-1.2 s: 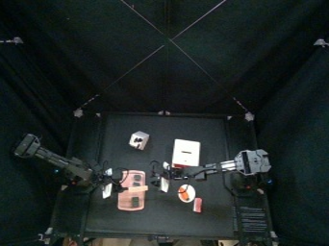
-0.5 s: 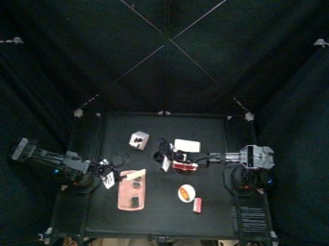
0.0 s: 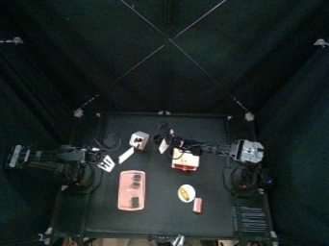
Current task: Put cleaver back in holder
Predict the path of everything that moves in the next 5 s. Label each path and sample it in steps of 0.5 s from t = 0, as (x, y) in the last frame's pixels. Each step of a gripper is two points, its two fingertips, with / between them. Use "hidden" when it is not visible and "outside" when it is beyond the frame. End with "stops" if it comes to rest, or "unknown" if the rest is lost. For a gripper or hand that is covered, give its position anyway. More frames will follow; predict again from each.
cleaver with black handle: (124, 157) (123, 149) (123, 145) (123, 144) (125, 144) (126, 144) (127, 143) (128, 142) (130, 140) (135, 138) (139, 137)
robot's left gripper: (115, 160)/(118, 163) (115, 154)/(119, 156) (117, 151)/(120, 153) (118, 151)/(122, 153) (119, 150)/(123, 153) (120, 149)/(123, 151) (119, 149)/(123, 151) (120, 149)/(124, 152) (124, 146)/(127, 148) (127, 143)/(130, 145) (133, 137)/(138, 141)

